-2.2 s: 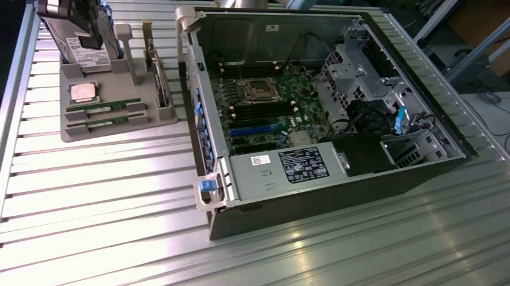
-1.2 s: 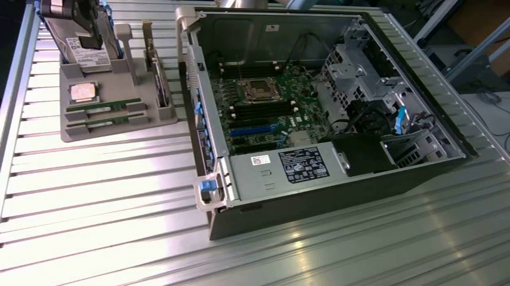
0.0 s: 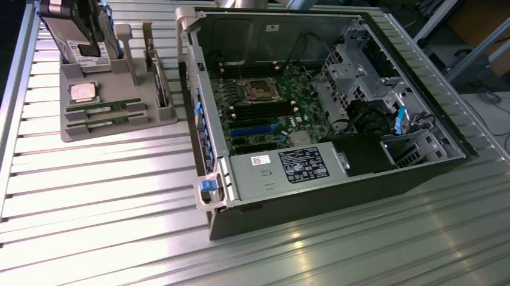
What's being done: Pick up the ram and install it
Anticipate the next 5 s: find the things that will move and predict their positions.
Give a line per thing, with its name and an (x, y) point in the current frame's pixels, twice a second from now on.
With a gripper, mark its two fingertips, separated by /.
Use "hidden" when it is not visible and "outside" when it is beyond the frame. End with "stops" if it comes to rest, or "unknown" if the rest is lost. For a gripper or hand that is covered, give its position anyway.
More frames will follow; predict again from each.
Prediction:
black robot gripper: (86, 43)/(91, 54) (87, 46)/(92, 56) (89, 48)/(93, 59) (89, 51)/(93, 61) (91, 53)/(94, 63) (92, 56)/(95, 64) (93, 58)/(96, 66) (95, 60)/(97, 68) (96, 63)/(98, 71) (97, 65)/(99, 73) (98, 67)/(99, 75)

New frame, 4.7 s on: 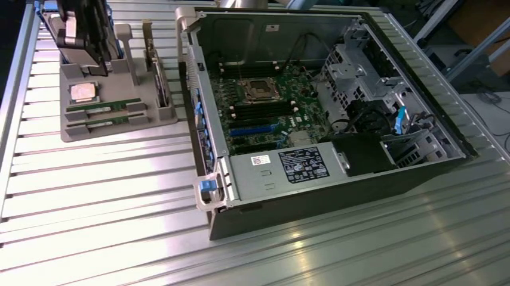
black robot gripper: (97, 66)/(99, 74) (98, 68)/(100, 75) (99, 70)/(101, 77) (100, 72)/(101, 78) (100, 74)/(102, 80) (101, 76)/(102, 81) (101, 78)/(103, 83) (102, 80)/(104, 85) (103, 81)/(104, 86) (104, 84)/(105, 88) (105, 86)/(106, 90)

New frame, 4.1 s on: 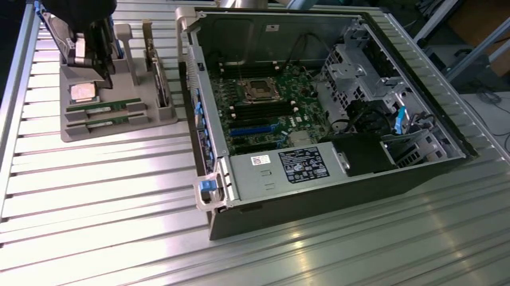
black robot gripper: (103, 82)/(104, 87) (104, 84)/(105, 88) (105, 86)/(106, 90) (106, 89)/(107, 92) (107, 91)/(107, 94) (107, 93)/(108, 96) (108, 95)/(108, 98) (109, 98)/(109, 99) (109, 100)/(109, 101) (109, 102)/(108, 102) (108, 104)/(107, 104)

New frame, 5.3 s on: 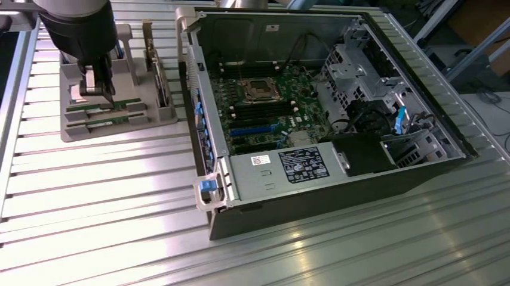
black robot gripper: (108, 106)/(107, 105) (108, 107)/(107, 105) (108, 108)/(108, 106) (109, 109)/(108, 107) (109, 110)/(109, 107) (110, 111)/(109, 108) (111, 112)/(110, 109) (111, 113)/(110, 110) (112, 114)/(111, 111) stops

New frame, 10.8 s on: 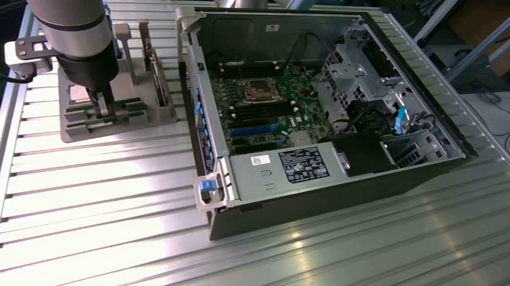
green RAM stick: (106, 122) (104, 118) (103, 115) (102, 112) (100, 110) (99, 107) (98, 105) (97, 103) (96, 101) stops
black robot gripper: (110, 121)/(109, 118) (108, 118)/(108, 115) (107, 115)/(106, 112) (106, 112)/(105, 109) (105, 109)/(104, 106) (104, 106)/(103, 103) (103, 103)/(102, 101) (102, 101)/(101, 99) (101, 100)/(100, 97) stops

